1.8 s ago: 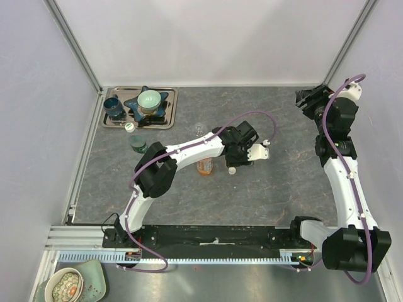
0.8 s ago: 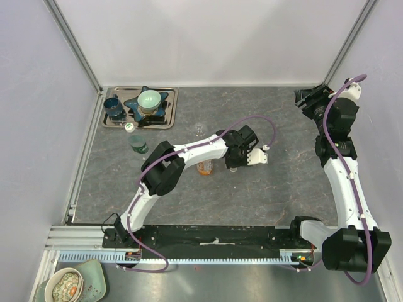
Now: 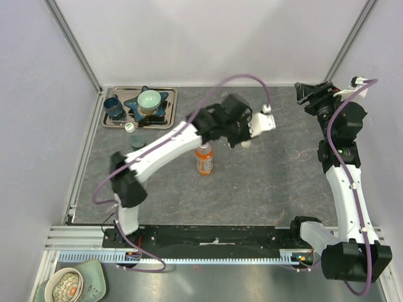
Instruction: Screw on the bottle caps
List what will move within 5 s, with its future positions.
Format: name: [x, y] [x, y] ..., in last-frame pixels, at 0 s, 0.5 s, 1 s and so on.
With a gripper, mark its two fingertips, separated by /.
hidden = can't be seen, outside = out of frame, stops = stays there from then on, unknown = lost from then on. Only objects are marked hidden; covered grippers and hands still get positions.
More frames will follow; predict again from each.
white bottle cap: [246, 143] [217, 130] [209, 135] [213, 138] [215, 135] [215, 133] [215, 132] [221, 131] [233, 130] [242, 129] [248, 130]
robot's left gripper: [246, 139]/[246, 139] [194, 107]/[194, 107] [207, 130]/[207, 130] [216, 134]/[216, 134] [217, 132]/[217, 132] [216, 130]/[216, 130] [216, 129]/[216, 129] [210, 109]/[207, 120] [195, 144]/[204, 160] [199, 136]/[210, 152] [205, 142]/[209, 147]
robot's right gripper: [298, 84]/[309, 91] [256, 101]/[263, 86] [234, 149]/[236, 119] [206, 154]/[210, 127] [214, 142]/[223, 118] [213, 142]/[220, 120] [210, 137]/[215, 124] [214, 134]/[219, 123] [231, 133]/[236, 123] [239, 132]/[245, 122] [241, 132]/[247, 123]

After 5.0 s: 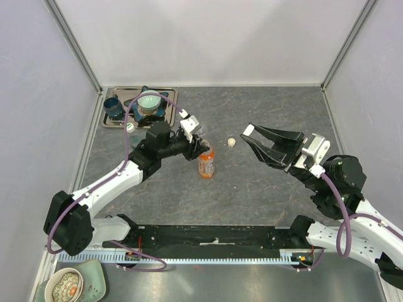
white bottle cap: [249, 130] [250, 127] [263, 118] [268, 115] [271, 114] [265, 113] [256, 113] [245, 115] [242, 112] [236, 116] [216, 147]
orange-labelled plastic bottle: [206, 161] [220, 170] [198, 185] [202, 196] [205, 202] [205, 204] [205, 204] [205, 204] [203, 181] [186, 159] [178, 166]
robot's left gripper: [205, 142]/[209, 148] [229, 155]/[231, 162] [219, 179]/[220, 185] [229, 189]/[229, 200] [227, 183]/[229, 203] [198, 195]/[199, 217] [196, 197]/[197, 218] [194, 198]/[194, 216] [194, 189]/[195, 203] [175, 149]/[181, 166] [168, 164]/[173, 180]
robot's right gripper: [241, 132]/[247, 123] [243, 128]/[249, 120] [258, 117]/[266, 111] [260, 115]/[268, 109] [263, 114]/[272, 108] [255, 114]/[263, 108] [249, 115]/[257, 108] [240, 117]/[247, 110] [235, 118]/[242, 112] [235, 112]/[242, 102] [208, 158]/[209, 149]

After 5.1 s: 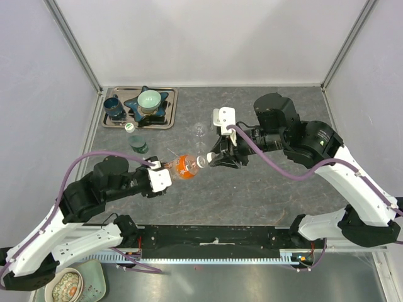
white bottle cap: [210, 157] [215, 167] [213, 167] [213, 169] [211, 163] [202, 156] [195, 150] [191, 140] [193, 128] [183, 119] [190, 127]
orange-labelled plastic bottle: [178, 169] [184, 175] [185, 176] [185, 177] [184, 173] [179, 167] [173, 162] [170, 156] [175, 146] [176, 140] [180, 144]
robot's left gripper: [169, 165]/[173, 181] [173, 171]/[177, 187] [175, 172]/[178, 188] [176, 173]/[179, 189] [175, 170]/[178, 185] [169, 169]/[174, 184] [160, 165]/[166, 179] [160, 159]/[167, 173] [165, 147]/[174, 160] [175, 138]/[185, 150] [180, 142]/[189, 155]
robot's right gripper: [210, 163]/[210, 154] [215, 173]/[214, 164] [214, 171]/[213, 162] [213, 175]/[212, 166] [210, 168]/[210, 160] [202, 163]/[202, 155] [193, 157]/[195, 150] [187, 147]/[190, 141] [190, 132]/[195, 127] [178, 126]/[183, 121] [185, 130]/[191, 126]

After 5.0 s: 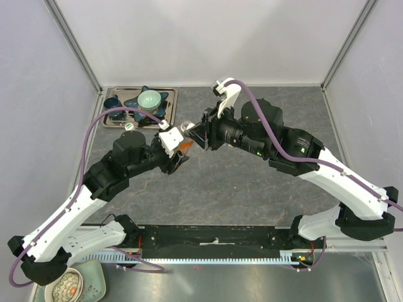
white bottle cap: [190, 127] [208, 146] [222, 164] [223, 172] [219, 175] [216, 180] hidden hidden hidden [211, 163] [207, 148]
orange-labelled plastic bottle: [181, 144] [188, 158] [189, 174] [191, 179] [191, 185] [190, 184] [189, 186] [184, 185] [182, 183] [193, 175] [197, 166]
robot's left gripper: [181, 144]/[189, 156] [187, 158]/[191, 173] [189, 172]/[189, 187] [190, 182]/[189, 196] [188, 183]/[186, 198] [188, 180]/[187, 195] [186, 181]/[185, 196] [183, 180]/[182, 195] [179, 178]/[179, 193] [192, 175]/[195, 190] [199, 164]/[203, 180]
robot's right gripper: [186, 132]/[193, 127] [207, 150]/[213, 144] [221, 173]/[224, 165] [216, 178]/[217, 169] [218, 180]/[218, 171] [216, 185]/[216, 177] [219, 188]/[219, 179] [217, 186]/[218, 178] [209, 182]/[211, 174] [207, 170]/[209, 161] [202, 155]/[205, 145]

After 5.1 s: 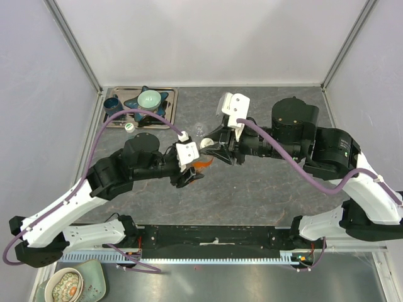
white bottle cap: [207, 143] [201, 134] [197, 131] [196, 130] [197, 128] [199, 128] [220, 134] [244, 111] [265, 84] [265, 84] hidden
orange-labelled plastic bottle: [198, 163] [198, 156] [197, 153] [197, 152] [199, 150] [200, 150] [194, 147] [191, 163] [194, 182] [214, 184] [214, 187]
robot's left gripper: [201, 160]/[205, 175] [204, 152]/[210, 167] [203, 149]/[209, 164] [203, 149]/[209, 164] [203, 150]/[209, 164] [204, 150]/[210, 164] [201, 147]/[208, 161] [189, 170]/[194, 183] [186, 174]/[192, 192] [191, 162]/[198, 184] [191, 151]/[199, 173]
robot's right gripper: [199, 150]/[201, 141] [192, 141]/[195, 130] [188, 140]/[193, 123] [187, 141]/[195, 119] [183, 154]/[192, 124] [189, 157]/[199, 126] [204, 156]/[216, 124] [243, 123]/[257, 116] [269, 104]/[277, 107] [265, 95]/[274, 97] [259, 76]/[268, 78]

